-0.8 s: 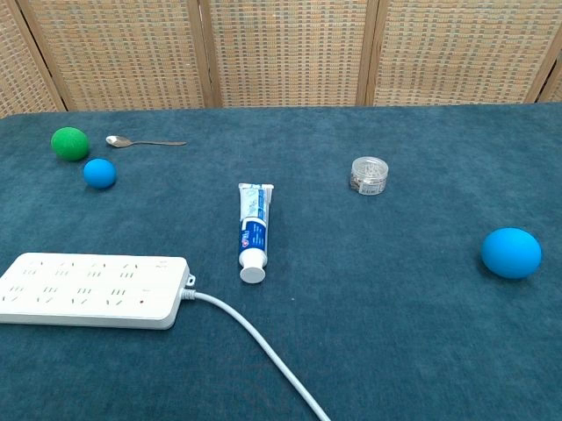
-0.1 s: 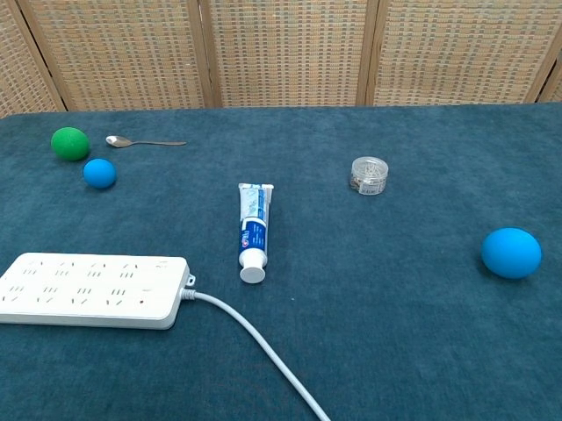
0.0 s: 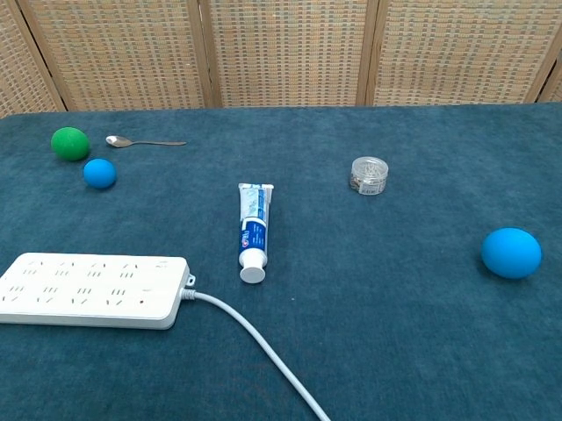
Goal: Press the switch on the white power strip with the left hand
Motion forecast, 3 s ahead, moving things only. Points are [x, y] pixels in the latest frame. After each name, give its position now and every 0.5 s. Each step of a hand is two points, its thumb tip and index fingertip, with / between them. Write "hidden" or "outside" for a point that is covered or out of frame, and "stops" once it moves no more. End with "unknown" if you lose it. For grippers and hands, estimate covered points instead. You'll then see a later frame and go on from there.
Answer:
left robot hand: outside [63, 293]/[127, 255] [81, 303]/[141, 277] [94, 300]/[150, 281] [98, 300]/[152, 280] [85, 266]/[141, 248] outside

